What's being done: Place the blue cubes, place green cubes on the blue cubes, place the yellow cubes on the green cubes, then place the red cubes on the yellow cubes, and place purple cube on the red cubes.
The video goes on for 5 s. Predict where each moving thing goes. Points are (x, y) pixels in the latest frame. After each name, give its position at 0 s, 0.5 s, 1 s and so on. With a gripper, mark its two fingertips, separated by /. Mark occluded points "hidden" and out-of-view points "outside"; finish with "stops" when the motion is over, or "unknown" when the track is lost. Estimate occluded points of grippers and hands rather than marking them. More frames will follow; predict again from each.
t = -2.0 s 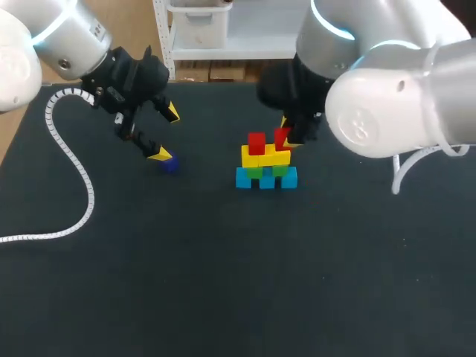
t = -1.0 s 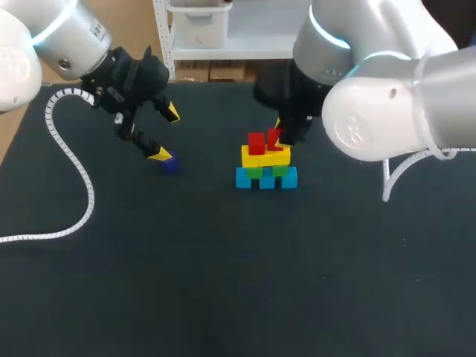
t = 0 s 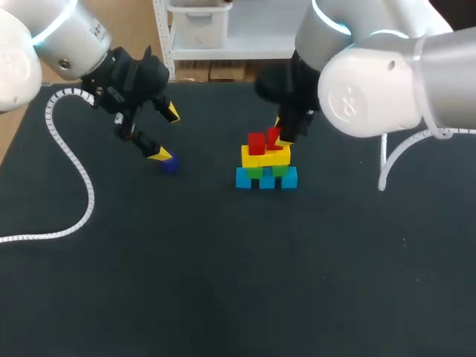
robot's right gripper: (281, 143)/(280, 131) (278, 145)/(277, 133) (278, 146)/(277, 134) (278, 147)/(277, 133) (278, 151)/(275, 121) (298, 144)/(295, 126) (293, 141)/(293, 141) (289, 140)/(289, 140) (286, 140)/(286, 140) (295, 137)/(294, 130) (335, 157)/(335, 122)

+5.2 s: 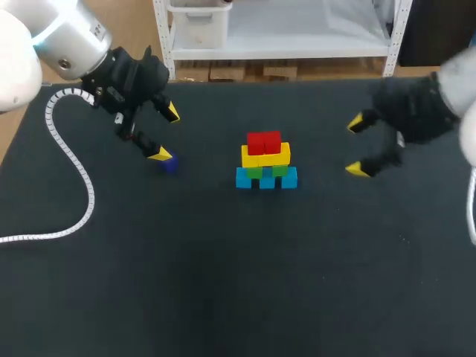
purple cube: (168, 162) (168, 162) (168, 162) (168, 162) (168, 162) (168, 162) (172, 157) (187, 133) (222, 123) (260, 128) (274, 130)
robot's left gripper: (175, 120)/(167, 156) (175, 120)/(167, 156) (173, 130)/(155, 166) (183, 136)/(158, 166) (178, 142)/(151, 169) (177, 147)/(154, 168) (171, 152)/(163, 161) (181, 128)/(178, 138) (215, 112)/(216, 124) (256, 118)/(257, 131) (266, 122)/(268, 134)
robot's right gripper: (351, 170)/(353, 131) (371, 178)/(366, 139) stops

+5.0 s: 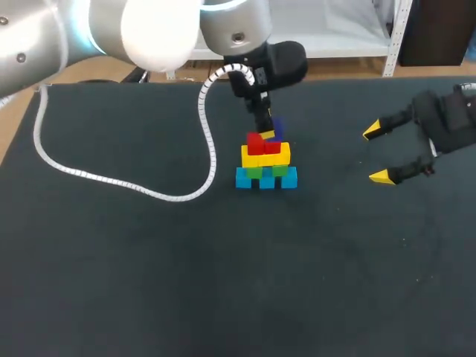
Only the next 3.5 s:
purple cube: (274, 130) (272, 130) (270, 131) (268, 131) (266, 131) stops
robot's left gripper: (266, 122)/(268, 134) (261, 122)/(264, 134) (262, 122)/(264, 134) (260, 122)/(263, 134) (259, 124)/(261, 135) (258, 124)/(260, 136) (258, 123)/(260, 135) (258, 115)/(263, 144)

